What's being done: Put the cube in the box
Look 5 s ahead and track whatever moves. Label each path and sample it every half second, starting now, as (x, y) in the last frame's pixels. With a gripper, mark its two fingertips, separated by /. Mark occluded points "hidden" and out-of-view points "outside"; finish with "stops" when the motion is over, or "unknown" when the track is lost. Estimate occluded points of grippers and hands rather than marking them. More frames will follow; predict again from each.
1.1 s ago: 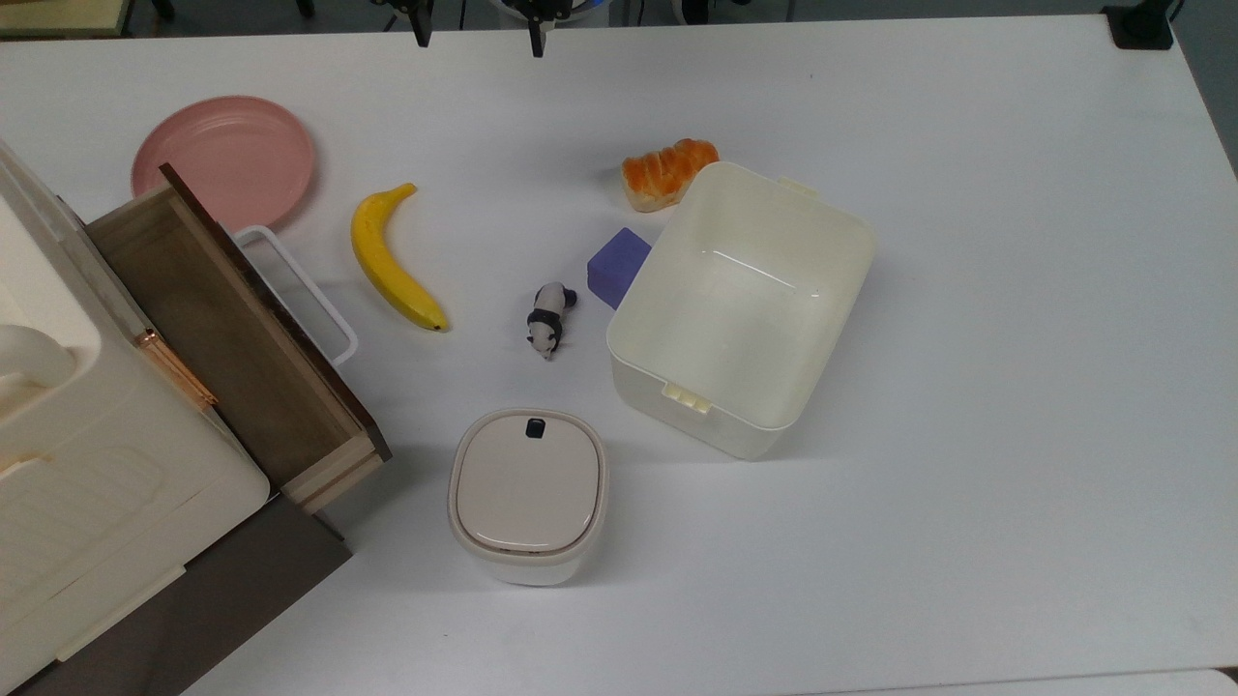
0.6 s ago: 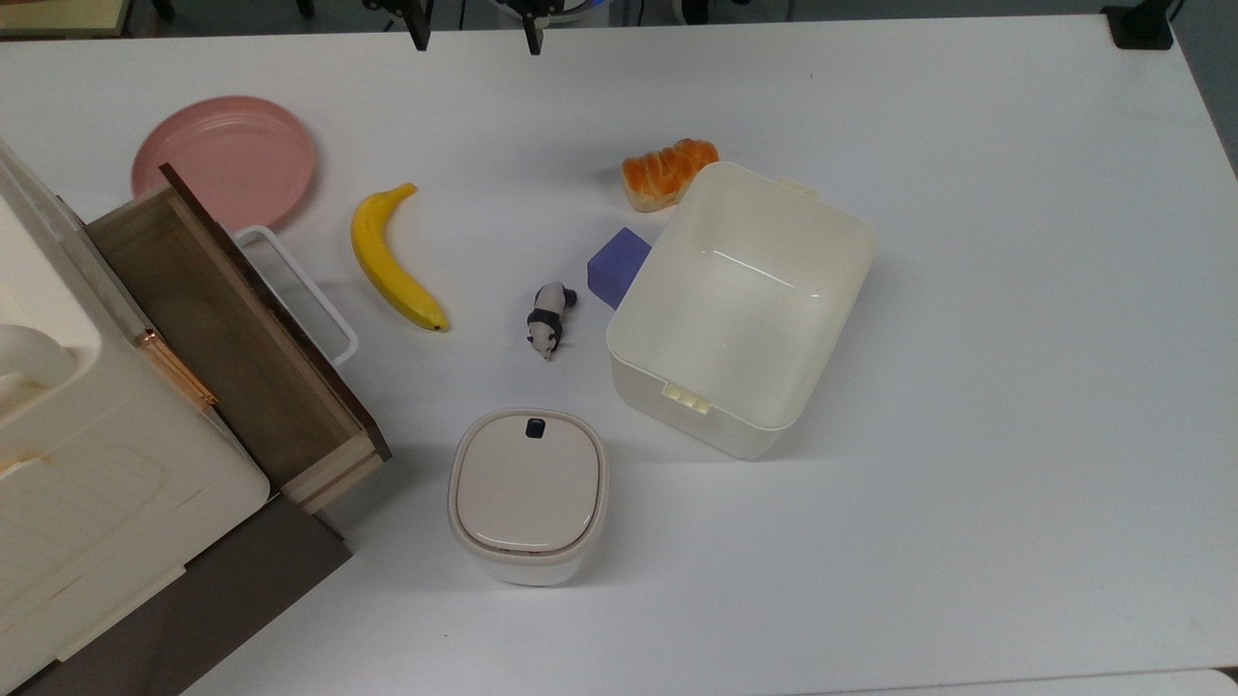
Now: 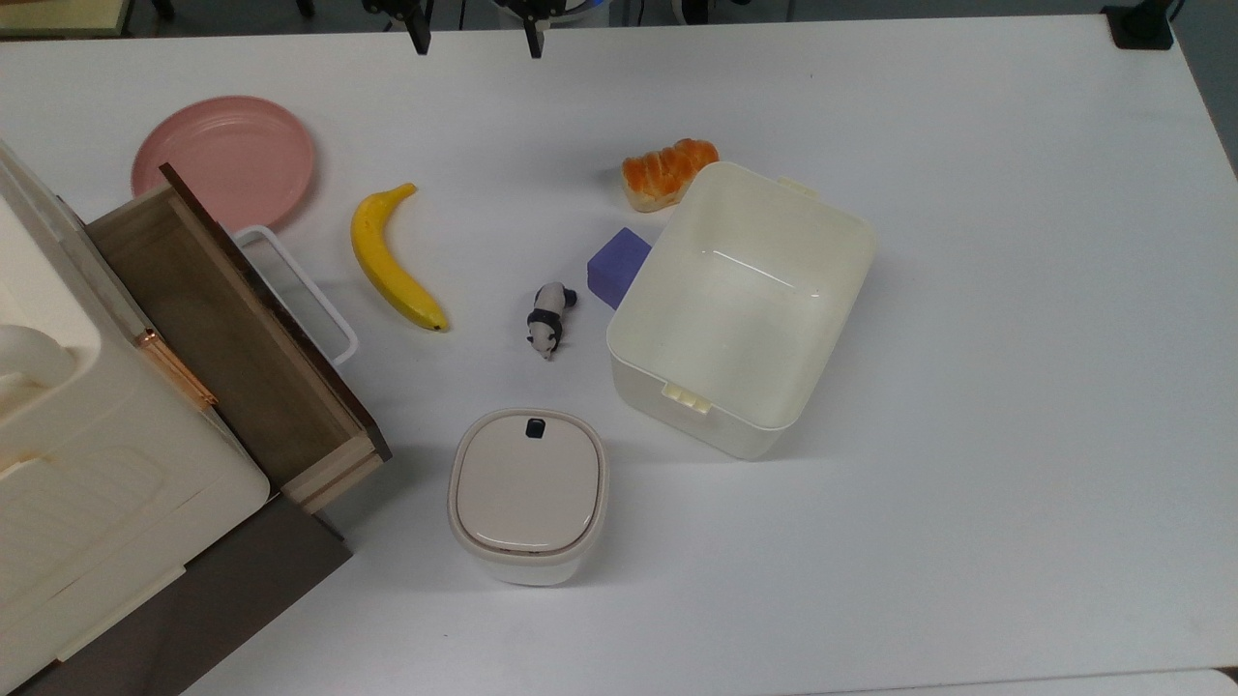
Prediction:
purple cube: (625, 271) (625, 271) (625, 271) (625, 271) (625, 271) (625, 271) (625, 271) (620, 275) (600, 265) (600, 234) (688, 277)
gripper: (430, 49)/(533, 53) (451, 82)/(552, 74) (453, 107)/(541, 66) (494, 162)/(568, 116) (550, 256)/(612, 206) (591, 283)/(642, 228) (602, 291)/(649, 236) (601, 289)/(628, 256) (573, 284)/(604, 252) (559, 225)/(599, 201) (654, 213)/(694, 189)

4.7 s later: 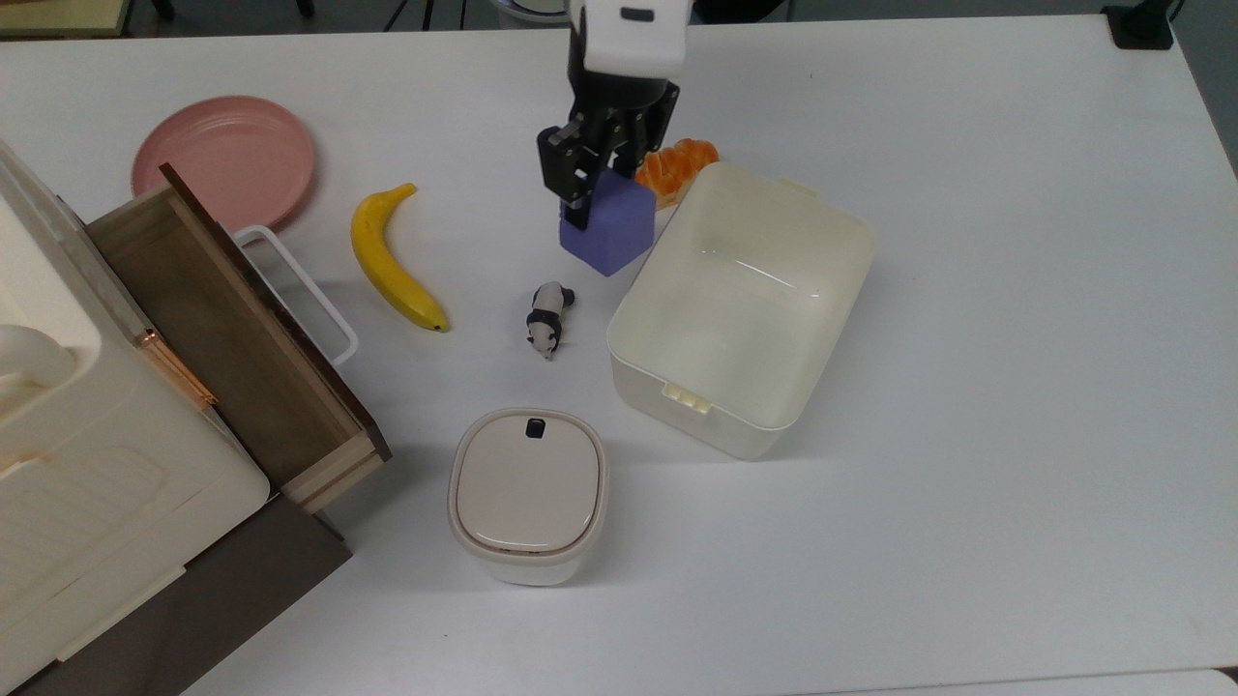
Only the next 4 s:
purple cube: (607, 222) (729, 305) (775, 339) stops
gripper: (576, 221)/(616, 197) (684, 214)/(742, 181) (692, 211)/(763, 175) (604, 130)/(695, 119) (468, 27)/(572, 34) (440, 42)/(543, 52) (456, 75)/(557, 84) (467, 81)/(570, 89) (469, 77)/(574, 83)

